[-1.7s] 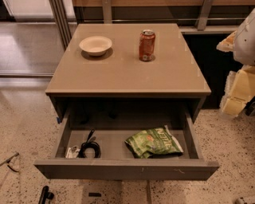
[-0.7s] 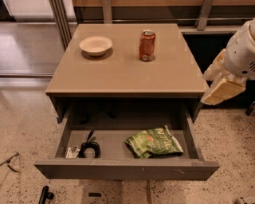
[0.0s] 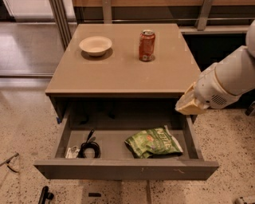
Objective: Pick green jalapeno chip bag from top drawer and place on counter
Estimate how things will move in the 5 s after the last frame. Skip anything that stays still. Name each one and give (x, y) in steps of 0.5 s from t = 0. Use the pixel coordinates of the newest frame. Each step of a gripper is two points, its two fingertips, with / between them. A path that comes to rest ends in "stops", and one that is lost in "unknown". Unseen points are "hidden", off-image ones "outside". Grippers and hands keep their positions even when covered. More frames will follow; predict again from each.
robot gripper: (177, 111)/(176, 106) (174, 115)/(173, 110) (171, 120)/(170, 114) (158, 130)/(157, 125) (150, 136)/(149, 131) (146, 144)/(146, 130) (145, 157)/(147, 121) (144, 157)/(146, 123) (143, 155)/(145, 123) (143, 156)/(146, 125) (142, 157)/(145, 128)

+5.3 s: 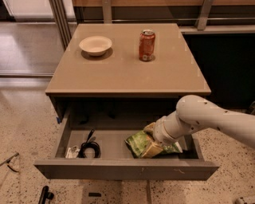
green jalapeno chip bag: (153, 143) (151, 144) (151, 142) (152, 140) (155, 131) (160, 111) (161, 104) (162, 96) (160, 85) (157, 78) (153, 71)
robot gripper: (142, 157)/(144, 130) (141, 151)/(143, 134) (141, 145)/(143, 134) (142, 141)/(144, 131) (145, 130)/(147, 121) (148, 109)/(148, 101) (148, 102)/(149, 93) (147, 93)/(148, 84) (144, 83)/(146, 73) (142, 75)/(144, 65) (140, 69)/(142, 59)

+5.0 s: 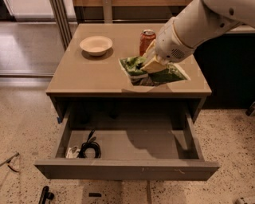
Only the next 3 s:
green jalapeno chip bag: (153, 71) (147, 68) (145, 67) (144, 70) (143, 71) (143, 71) (141, 75)
robot gripper: (140, 69)/(142, 59) (137, 66)/(138, 57) (135, 65)/(136, 57) (134, 67)/(136, 59) (134, 68)/(135, 60) (134, 68)/(135, 60) (133, 78)/(135, 55)

